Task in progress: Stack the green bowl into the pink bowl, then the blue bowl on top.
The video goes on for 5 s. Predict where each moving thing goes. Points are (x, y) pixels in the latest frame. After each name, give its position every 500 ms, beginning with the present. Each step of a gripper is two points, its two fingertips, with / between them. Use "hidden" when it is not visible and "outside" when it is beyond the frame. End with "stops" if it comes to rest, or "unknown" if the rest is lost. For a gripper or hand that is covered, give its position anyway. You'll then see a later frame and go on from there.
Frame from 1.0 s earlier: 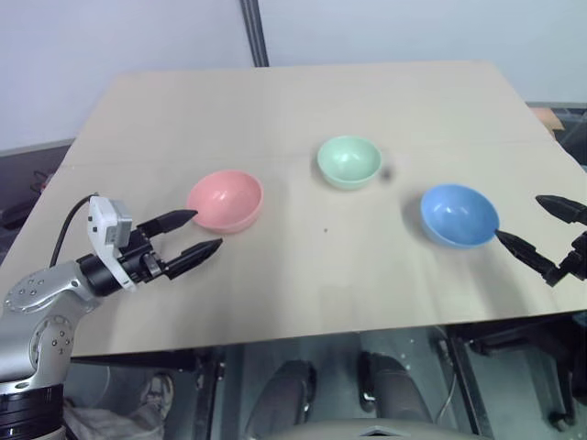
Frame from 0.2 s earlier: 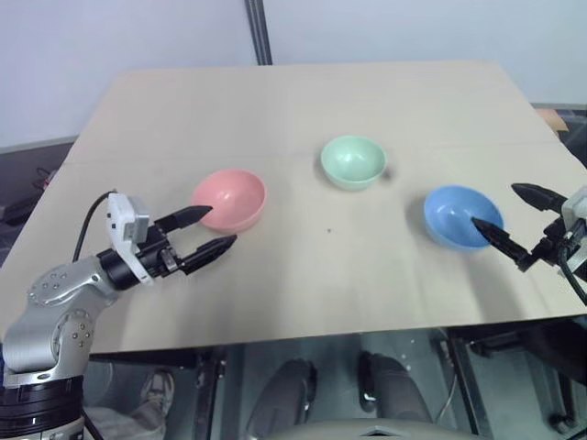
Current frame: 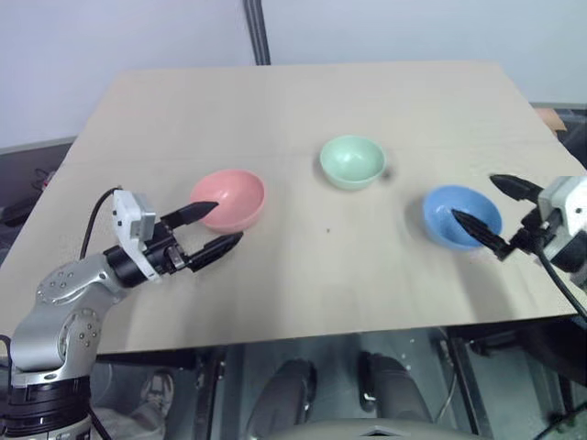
pink bowl: (227, 200) (227, 200) (226, 199) (226, 196) (246, 192) (331, 211) stops
green bowl: (351, 162) (351, 162) (351, 162) (351, 162) (351, 162) (351, 162) (351, 162) (353, 157) (355, 152) (355, 138) (336, 183)
left gripper: (219, 203)/(244, 233) (225, 199)/(251, 230) (220, 194)/(249, 225) (232, 203)/(249, 222) (258, 210)/(270, 224) (328, 235)/(332, 248) (315, 192)/(318, 236) (279, 196)/(287, 237) (243, 199)/(256, 239) (213, 201)/(232, 238) (229, 195)/(247, 232)
right gripper: (489, 177)/(451, 210) (401, 158)/(375, 196) (371, 181)/(352, 229) (411, 190)/(385, 237) (434, 193)/(405, 238) (443, 190)/(409, 232) (440, 185)/(406, 225) (413, 182)/(392, 210) (386, 179)/(377, 196) (361, 170)/(363, 176) (364, 193)/(363, 212)

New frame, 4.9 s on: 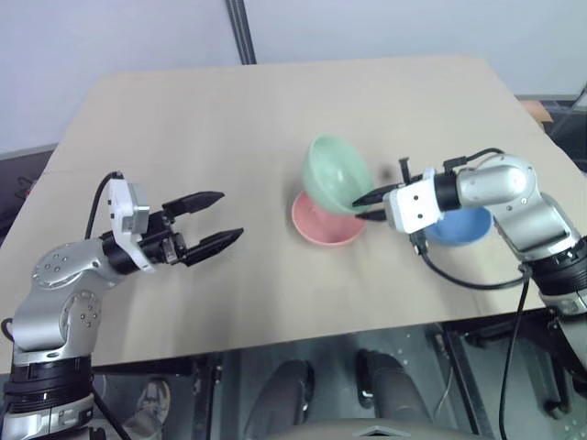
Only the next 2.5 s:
green bowl: (338, 175) (330, 213) (337, 208) stops
blue bowl: (460, 216) (460, 216) (454, 214) (459, 204) (374, 154) (348, 194)
left gripper: (225, 194)/(244, 230) (247, 199)/(260, 238) (267, 204)/(267, 253) (266, 208)/(267, 254) (260, 204)/(266, 248) (255, 207)/(265, 249)
right gripper: (352, 203)/(355, 215) (411, 153)/(393, 201) (447, 201)/(418, 234) (429, 223)/(425, 228) (356, 185)/(350, 193) (373, 170)/(354, 207)

